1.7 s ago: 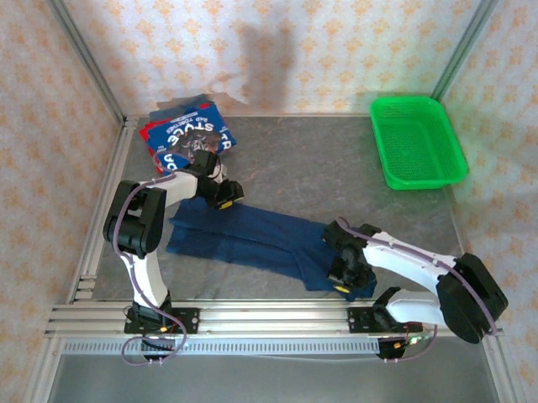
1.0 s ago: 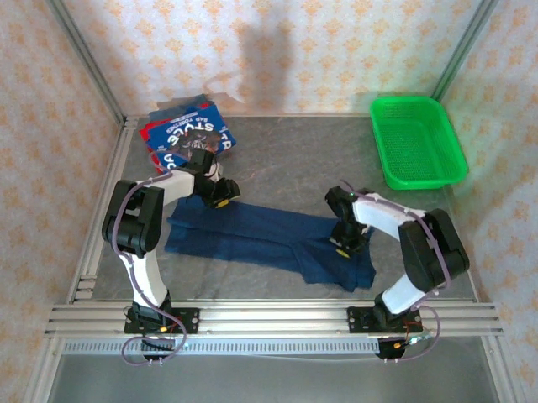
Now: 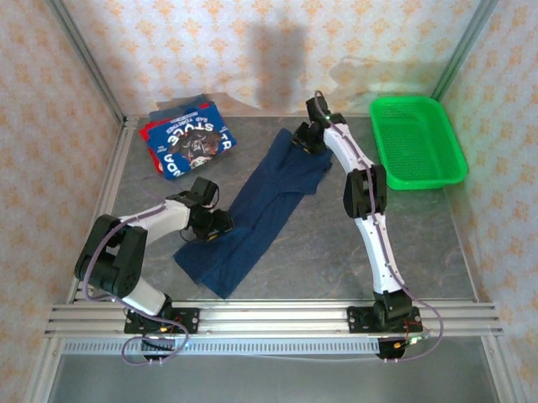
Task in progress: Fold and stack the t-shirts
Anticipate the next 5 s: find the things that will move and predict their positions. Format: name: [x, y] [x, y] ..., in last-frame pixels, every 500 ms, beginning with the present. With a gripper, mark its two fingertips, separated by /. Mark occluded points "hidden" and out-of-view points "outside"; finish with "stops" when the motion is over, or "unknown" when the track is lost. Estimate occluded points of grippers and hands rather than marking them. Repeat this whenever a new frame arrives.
navy t-shirt with cartoon print: [255, 212] [255, 213] [255, 213] [256, 212] [273, 197] [276, 198] [276, 198] [276, 198] [276, 198] [278, 195] [279, 179]
robot's left gripper: [216, 236]/[229, 230] [226, 239]/[240, 232] [201, 230]/[214, 224] [207, 252]/[214, 248] [234, 249]/[242, 244] [228, 252]/[245, 241] [221, 263]/[237, 253] [225, 266]/[239, 258] [227, 267]/[236, 263] [247, 263]/[248, 263] [251, 227]/[251, 227]
robot's right gripper: [295, 142]/[304, 148] [301, 137]/[316, 147] [296, 180]/[305, 187] [296, 178]/[301, 182] [293, 147]/[298, 151] [291, 158]/[303, 167] [291, 248]/[306, 256] [284, 266]/[299, 274] [286, 272]/[291, 275] [286, 269]/[286, 269] [292, 231]/[292, 231]

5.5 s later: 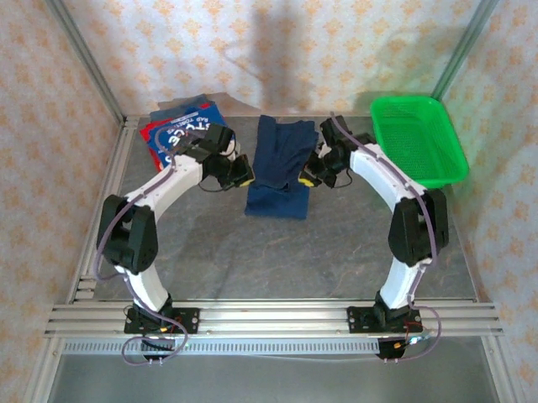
navy t-shirt with cartoon print: [281, 168] [282, 165] [282, 165] [282, 165] [282, 165] [282, 165] [279, 177] [275, 190] [272, 203] [272, 192] [276, 186]
robot's left gripper: [252, 179]/[252, 179] [257, 167]/[257, 167] [255, 159]/[257, 158] [240, 143]/[255, 132] [239, 203]/[253, 194] [247, 201]/[258, 193] [255, 200]/[255, 199] [249, 205]/[249, 205] [237, 230]/[237, 230] [240, 186]/[240, 186] [246, 168]/[246, 168]
robot's right gripper: [302, 181]/[302, 182] [303, 169]/[303, 169] [298, 162]/[305, 169] [313, 144]/[322, 154] [300, 206]/[310, 217] [295, 200]/[303, 210] [299, 206]/[299, 206] [300, 209]/[300, 209] [295, 231]/[296, 231] [295, 186]/[295, 186] [301, 174]/[301, 175]

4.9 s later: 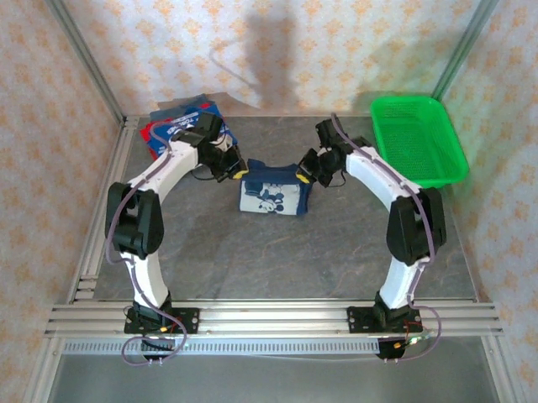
navy t-shirt with cartoon print: [275, 188] [282, 178] [282, 177] [282, 177] [283, 177] [295, 180] [292, 174] [268, 145] [250, 126] [242, 103] [215, 89]
robot's left gripper: [245, 172]/[245, 172] [250, 161]/[254, 158] [242, 142]/[255, 131] [235, 181]/[249, 171] [253, 180]/[268, 171] [265, 175]/[271, 173] [274, 168]/[275, 168] [263, 131]/[264, 131] [242, 114]/[243, 114] [237, 92]/[239, 92] [204, 78]/[205, 78]
robot's right gripper: [300, 177]/[301, 177] [303, 168]/[304, 169] [318, 138]/[327, 150] [303, 179]/[320, 193] [303, 173]/[320, 188] [303, 171]/[319, 186] [304, 162]/[322, 179] stops

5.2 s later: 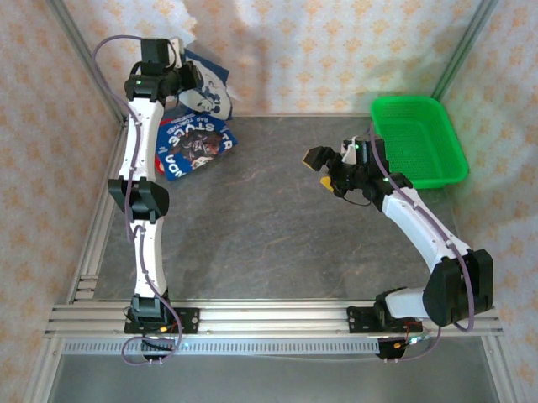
navy t-shirt with cartoon print: [204, 86] [204, 92] [203, 118] [198, 134] [195, 138] stops
robot's left gripper: [193, 75]/[194, 74] [193, 79]/[194, 79] [198, 111]/[199, 111] [179, 130]/[180, 130] [176, 134]/[177, 133] [166, 137]/[170, 130] [131, 125]/[142, 104] [114, 139]/[135, 116] [134, 207]/[160, 191] [144, 198]/[171, 186] [158, 189]/[187, 185]
robot's right gripper: [305, 161]/[321, 179] [305, 164]/[321, 182] [305, 164]/[321, 182] [305, 163]/[321, 182] [305, 164]/[321, 182] [305, 163]/[321, 182] [307, 161]/[324, 180] [344, 164]/[366, 181] [382, 200]/[409, 216] [384, 186]/[411, 200] [373, 185]/[400, 196]

